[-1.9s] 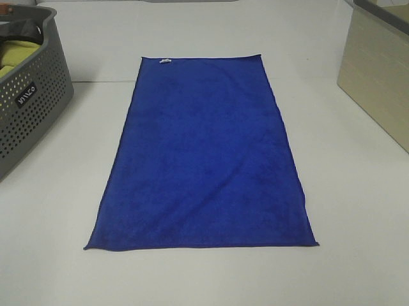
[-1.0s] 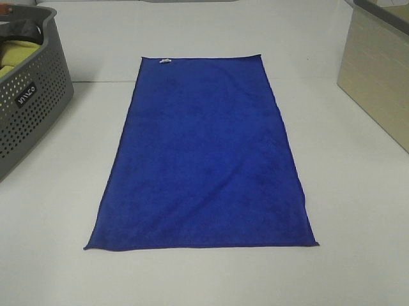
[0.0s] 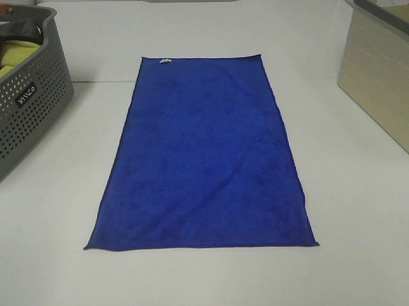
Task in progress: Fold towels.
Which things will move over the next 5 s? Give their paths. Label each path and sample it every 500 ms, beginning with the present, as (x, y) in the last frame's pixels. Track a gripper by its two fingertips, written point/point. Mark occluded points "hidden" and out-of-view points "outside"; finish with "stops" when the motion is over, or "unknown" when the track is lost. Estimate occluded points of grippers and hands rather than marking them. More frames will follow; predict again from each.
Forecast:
left gripper: outside outside outside outside outside outside (74, 206)/(36, 222) (101, 202)/(68, 217) (123, 199)/(94, 213) (138, 200)/(110, 212) (138, 204)/(108, 218)
right gripper: outside outside outside outside outside outside (340, 193)/(383, 206) (304, 199)/(340, 213) (280, 200)/(314, 216) (260, 201)/(294, 217) (259, 202)/(292, 217)

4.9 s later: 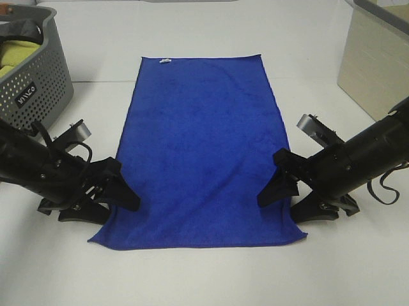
blue towel: (202, 157) (202, 157) (203, 157) (202, 155) (195, 185) (194, 164) (197, 141) (199, 123) stops
left gripper: (139, 204)/(109, 217) (134, 207)/(105, 222) (129, 216)/(116, 225) (119, 214)/(116, 219) (86, 251)/(81, 259) (86, 208)/(82, 215) (113, 138)/(109, 143) (140, 78)/(135, 81) (144, 75)/(136, 79) (148, 93)/(128, 95) (144, 115)/(117, 118)
right gripper: (259, 201)/(292, 217) (260, 203)/(292, 217) (271, 209)/(286, 217) (280, 212)/(284, 215) (299, 247)/(302, 253) (302, 193)/(306, 199) (285, 126)/(288, 130) (264, 74)/(267, 76) (255, 77)/(264, 81) (251, 87)/(274, 94) (260, 100)/(289, 109)

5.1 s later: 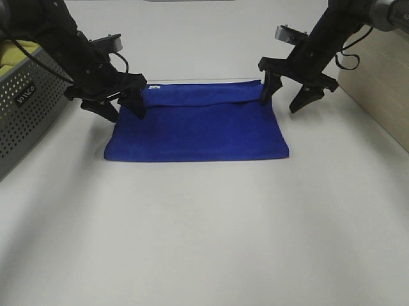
blue towel: (197, 123) (197, 123) (197, 123) (196, 125) (197, 145) (197, 146) (195, 138) (193, 133) (193, 134) (193, 134) (180, 130)
left gripper: (142, 117)/(116, 120) (126, 137)/(95, 143) (140, 137)/(109, 143) (138, 146)/(134, 148) (121, 169)/(117, 171) (119, 162)/(115, 164) (123, 140)/(119, 142) (133, 122)/(115, 125) (142, 120)/(105, 126) (141, 126)/(106, 132) (127, 114)/(102, 118)
right gripper: (263, 102)/(292, 111) (274, 116)/(303, 125) (261, 130)/(287, 143) (257, 143)/(261, 145) (275, 162)/(279, 163) (277, 148)/(281, 149) (269, 129)/(273, 130) (256, 113)/(271, 118) (251, 103)/(284, 116) (261, 97)/(296, 107) (264, 95)/(300, 104)

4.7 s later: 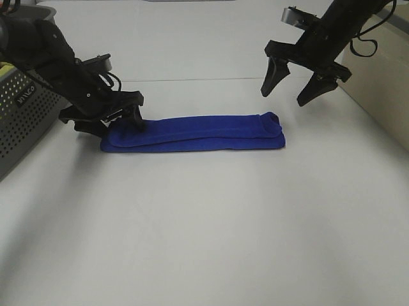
blue towel: (193, 134) (174, 129) (162, 124) (189, 125) (201, 129) (204, 130) (208, 131) stops
left gripper: (141, 128)/(107, 135) (119, 107)/(100, 110) (111, 87)/(105, 87) (183, 84)/(169, 88) (214, 89)/(184, 99) (189, 58)/(169, 63) (164, 27)/(154, 27) outside outside outside outside
right gripper: (264, 94)/(300, 104) (264, 95)/(300, 104) (264, 95)/(300, 105) (263, 95)/(300, 105) (254, 96)/(289, 108) (225, 100)/(255, 117) (196, 103)/(221, 125) (199, 92)/(225, 113) (223, 72)/(255, 88) (273, 29)/(316, 38) (348, 9)/(403, 16)

